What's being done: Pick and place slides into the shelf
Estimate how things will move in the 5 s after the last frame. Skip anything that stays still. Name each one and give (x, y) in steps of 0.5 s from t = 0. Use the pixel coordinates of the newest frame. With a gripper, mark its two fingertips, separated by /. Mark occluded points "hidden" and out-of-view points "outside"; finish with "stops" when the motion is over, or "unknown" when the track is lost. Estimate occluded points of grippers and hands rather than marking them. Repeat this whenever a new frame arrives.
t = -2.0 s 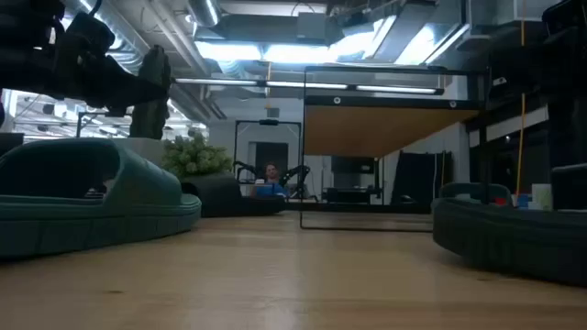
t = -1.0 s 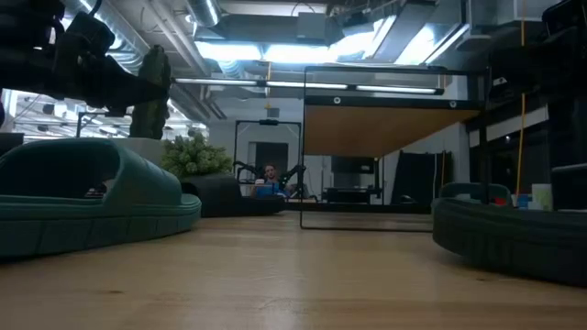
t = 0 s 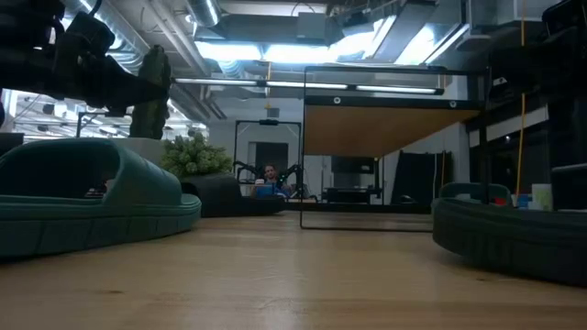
robot's left gripper: (167, 95)/(167, 95) (167, 95)/(167, 95) (167, 95)/(167, 95) (167, 95)/(167, 95) (167, 95)/(167, 95) (167, 95)/(167, 95) (155, 81)/(155, 81) (164, 88)/(164, 88) (162, 70)/(162, 70) (161, 70)/(161, 70) (166, 77)/(166, 77)
robot's right gripper: (492, 57)/(489, 58) (492, 57)/(489, 58) (492, 57)/(489, 58) (492, 57)/(489, 58) (492, 57)/(489, 58) (492, 57)/(489, 58) (493, 42)/(490, 43) (464, 69)/(463, 70) (464, 70)/(463, 71) (457, 77)/(457, 78) (464, 85)/(464, 86)

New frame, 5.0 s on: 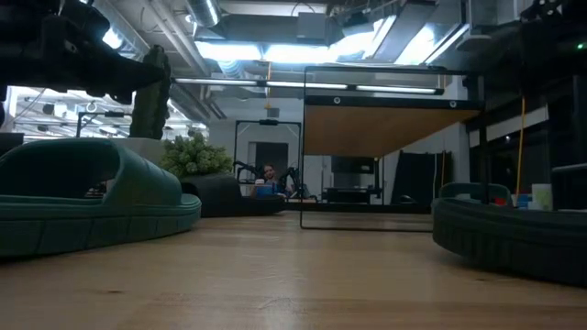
robot's left gripper: (166, 77)/(166, 77) (165, 73)/(165, 73) (165, 75)/(165, 75) (159, 57)/(159, 57) (171, 57)/(171, 57) (175, 43)/(175, 43) (172, 37)/(172, 37) (138, 42)/(138, 42) (103, 92)/(103, 92) (100, 97)/(100, 97) (98, 95)/(98, 95)
robot's right gripper: (464, 85)/(464, 86) (464, 101)/(465, 102) (462, 93)/(462, 93) stops

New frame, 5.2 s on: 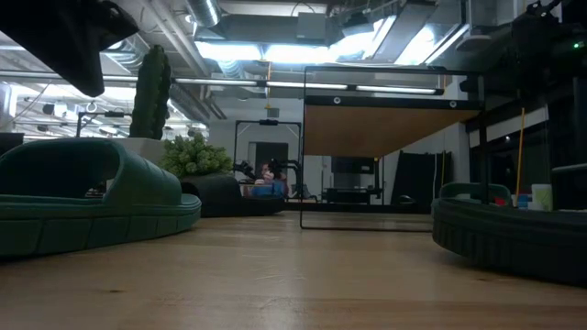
green slide sandal: (84, 200) (84, 200) (85, 200) (87, 199) (89, 199) (81, 190) (81, 136) (113, 37) (179, 3) (228, 13) (275, 16)
robot's left gripper: (97, 96)/(96, 96) (98, 96)/(69, 89) (85, 144)/(50, 148) (104, 154)/(75, 164) (105, 154)/(80, 163) (84, 158)/(82, 158) (83, 97)/(83, 97) outside outside outside outside

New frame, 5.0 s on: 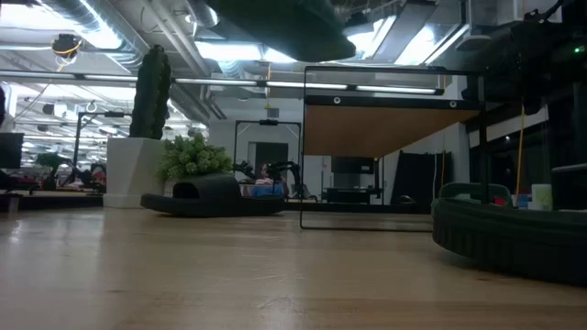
green slide sandal: (275, 16) (298, 30) (308, 46) (319, 65) (323, 82) (323, 80) (333, 71) (343, 79) (350, 89) (349, 101) (347, 114)
robot's left gripper: outside (322, 4)/(322, 4) (326, 33)/(326, 33) (332, 54)/(332, 54) (335, 65)/(335, 65) (329, 65)/(329, 65) (338, 43)/(338, 43) (358, 50)/(358, 50) (354, 71)/(354, 71) (355, 83)/(355, 83) (356, 98)/(356, 98)
robot's right gripper: (463, 97)/(463, 98) (462, 94)/(463, 96) (462, 91)/(462, 92) (461, 89)/(461, 91) (462, 88)/(462, 90) (459, 75)/(459, 76) stops

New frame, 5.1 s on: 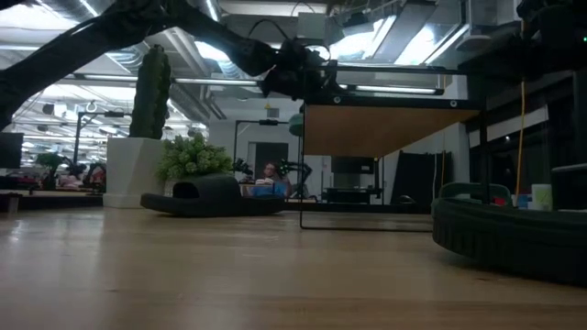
green slide sandal: (347, 115) (344, 120) (345, 119) (347, 118) (348, 118) (351, 118) (350, 124) (348, 126) stops
robot's left gripper: (356, 98)/(356, 98) (351, 102)/(351, 102) (354, 107)/(353, 108) (354, 109)/(354, 110) (355, 110)/(354, 112) (357, 108)/(357, 109) (359, 104)/(357, 109) (358, 106)/(355, 113) (353, 115)/(349, 123) (351, 117)/(347, 124) (344, 99)/(341, 106)

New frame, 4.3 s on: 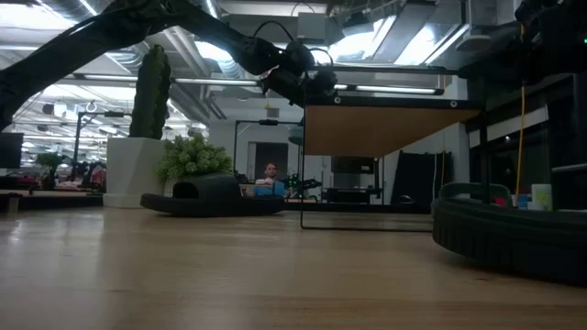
robot's left gripper: (351, 117)/(348, 125) (347, 106)/(343, 114) (342, 91)/(342, 92) (352, 90)/(350, 91) (360, 104)/(360, 104) (356, 135)/(356, 135) (349, 136)/(349, 136) (361, 123)/(361, 123) (353, 77)/(353, 77) (372, 66)/(372, 66) (350, 33)/(350, 33)
robot's right gripper: (459, 75)/(459, 76) (459, 75)/(459, 76) (459, 76)/(459, 77) (460, 78)/(459, 78) (460, 79)/(460, 80) (460, 82)/(460, 83) (461, 83)/(460, 84) (461, 84)/(461, 85) (463, 91)/(462, 92) stops

